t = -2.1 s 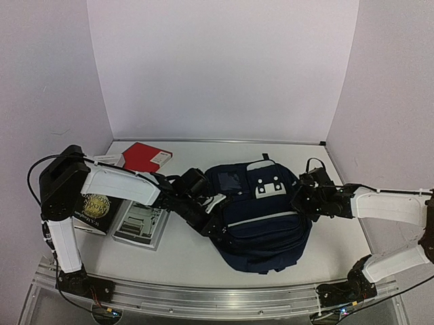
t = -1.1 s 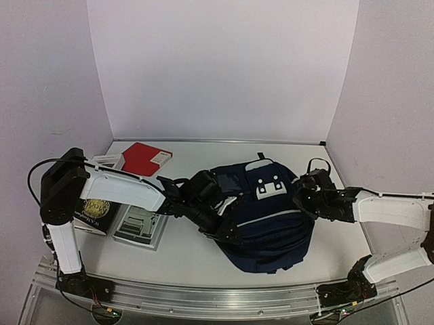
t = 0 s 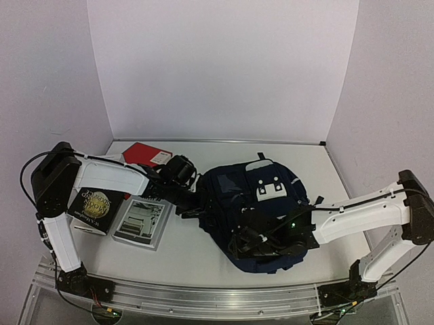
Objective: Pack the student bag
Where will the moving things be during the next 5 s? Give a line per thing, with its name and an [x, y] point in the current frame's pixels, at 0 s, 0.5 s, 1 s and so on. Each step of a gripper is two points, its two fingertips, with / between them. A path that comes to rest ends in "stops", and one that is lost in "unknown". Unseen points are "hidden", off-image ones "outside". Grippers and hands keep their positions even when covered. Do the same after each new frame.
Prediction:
navy blue backpack: [256, 215] [256, 215] [256, 215] [252, 209] [248, 204] [249, 201] [250, 200] [248, 198] [243, 193] stops
left gripper: [207, 216]/[212, 205] [207, 219]/[211, 210] [208, 223]/[212, 215] [204, 209]/[207, 203] [200, 194]/[202, 191] [190, 179]/[196, 175] [196, 206]/[202, 195] [197, 210]/[200, 201] [189, 194]/[191, 190] [184, 194]/[191, 186] [188, 202]/[194, 193]
right gripper: [232, 255]/[231, 244] [231, 250]/[230, 239] [230, 244]/[229, 238] [232, 240]/[232, 234] [235, 236]/[234, 231] [239, 233]/[239, 228] [240, 232]/[239, 227] [244, 231]/[243, 225] [252, 227]/[251, 222] stops

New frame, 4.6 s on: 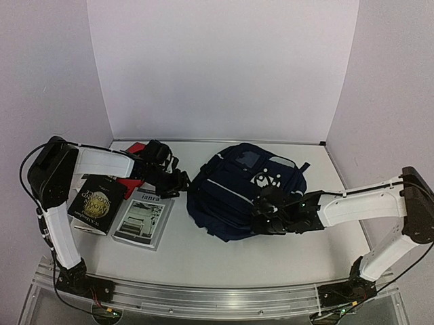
navy blue backpack: [244, 192] [245, 192] [244, 189] [238, 185] [231, 183] [231, 183] [231, 183] [232, 183] [235, 188] [236, 194] [236, 197]
left gripper: [182, 195]/[192, 186] [190, 205]/[195, 195] [189, 200]/[191, 196] [183, 192]/[185, 188] [175, 189]/[176, 186] [175, 189]/[176, 186] [175, 189]/[176, 186] [175, 189]/[177, 186] [178, 191]/[180, 188] stops
right gripper: [252, 225]/[252, 221] [251, 226]/[250, 221] [255, 218]/[254, 213] [260, 205]/[259, 200] [272, 195]/[273, 186] [262, 205]/[261, 199] [254, 202]/[254, 196] [252, 205]/[250, 201] [246, 218]/[244, 212] [231, 225]/[229, 219] [223, 226]/[221, 221]

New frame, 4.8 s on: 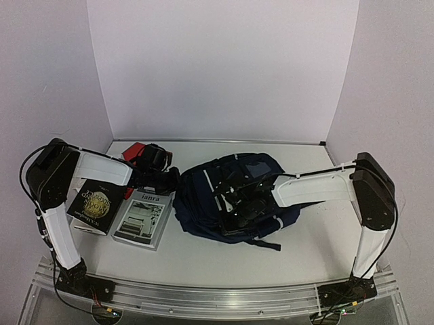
left gripper: [182, 188]/[183, 185] [180, 193]/[181, 189] [179, 197]/[179, 193] [178, 200]/[179, 196] [180, 200]/[180, 196] [181, 200]/[182, 196] [183, 200]/[184, 196] [183, 200]/[184, 196] [198, 212]/[201, 203] [202, 218]/[206, 210] [202, 220]/[207, 214]
right gripper: [223, 228]/[221, 223] [223, 222]/[221, 217] [223, 216]/[221, 212] [223, 213]/[222, 209] [224, 213]/[223, 209] [222, 216]/[221, 210] [212, 220]/[210, 212] [193, 212]/[190, 202] [231, 199]/[229, 190] [245, 199]/[243, 190] [247, 200]/[245, 191]

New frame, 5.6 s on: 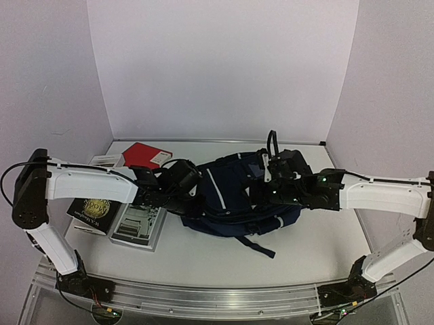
navy blue backpack: [241, 195] [235, 196] [232, 196] [230, 196] [231, 198] [234, 204] [233, 198] [233, 198] [231, 201] [234, 209] [238, 212]
left gripper: [203, 215]/[205, 212] [205, 200]/[207, 197] [204, 199]/[205, 197] [202, 195]/[203, 193] [190, 182]/[191, 179] [182, 177]/[183, 175] [184, 175]/[185, 172] [183, 176]/[184, 173] [179, 177]/[179, 175] [188, 172]/[189, 169] [183, 166]/[185, 162]
right gripper: [248, 201]/[243, 188] [229, 214]/[224, 204] [223, 216]/[220, 208] [220, 218]/[217, 211] [232, 220]/[229, 214] [244, 224]/[241, 216] [229, 221]/[225, 212] [209, 213]/[205, 203] [208, 208]/[205, 200] [228, 197]/[225, 191] [239, 191]/[237, 186]

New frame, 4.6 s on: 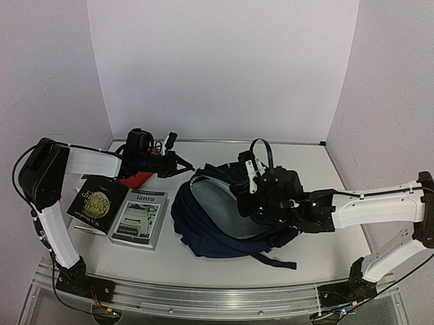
navy blue backpack: [235, 211] [239, 212] [249, 208] [255, 206] [258, 206] [261, 205] [262, 205] stops
black book with gold moon: [97, 204] [97, 204] [97, 204] [97, 204] [97, 203] [98, 203] [98, 202] [97, 202] [95, 202] [90, 199] [75, 188]
grey ianra book: [140, 219] [140, 219] [140, 219] [142, 220] [145, 221] [149, 222] stops
white book with photo cover: [100, 174] [100, 174] [100, 174] [99, 174] [99, 173] [98, 173] [98, 173] [97, 172] [95, 172] [94, 169] [94, 160]
left gripper: [193, 169]/[193, 167] [179, 164]/[183, 160] [135, 172]/[143, 166] [115, 180]/[122, 172] [113, 184]/[117, 175] [112, 188]/[112, 178] [111, 191]/[109, 181] [109, 192]/[107, 183] [109, 193]/[108, 185] [107, 191]/[106, 184] [92, 180]/[90, 175]
right gripper: [235, 193]/[232, 188] [241, 190]/[239, 186] [250, 184]/[248, 179] [255, 181]/[254, 176] [258, 180]/[257, 176] [261, 180]/[260, 175] [263, 179]/[262, 175] stops

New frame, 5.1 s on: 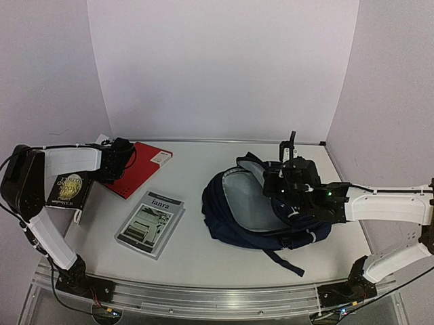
black book with gold moon: [73, 186] [72, 186] [71, 186] [74, 189] [100, 188] [124, 177] [138, 179] [136, 196] [140, 197] [147, 204] [153, 209]
grey ianra book: [151, 223] [151, 223] [151, 223] [151, 223] [151, 223] [151, 223] [151, 223] [151, 223] [159, 222] [168, 221] [174, 221]
white book with photo cover: [94, 159] [93, 159] [93, 159] [93, 159] hidden [112, 173] stops
left gripper: [90, 179]/[87, 173] [88, 178]/[85, 173] [88, 178]/[85, 173] [90, 178]/[86, 173] [108, 174]/[104, 171] [119, 155]/[117, 151] [125, 156]/[127, 152] [120, 175]/[122, 171] [121, 181]/[122, 177] [126, 196]/[128, 189] [132, 208]/[135, 199]

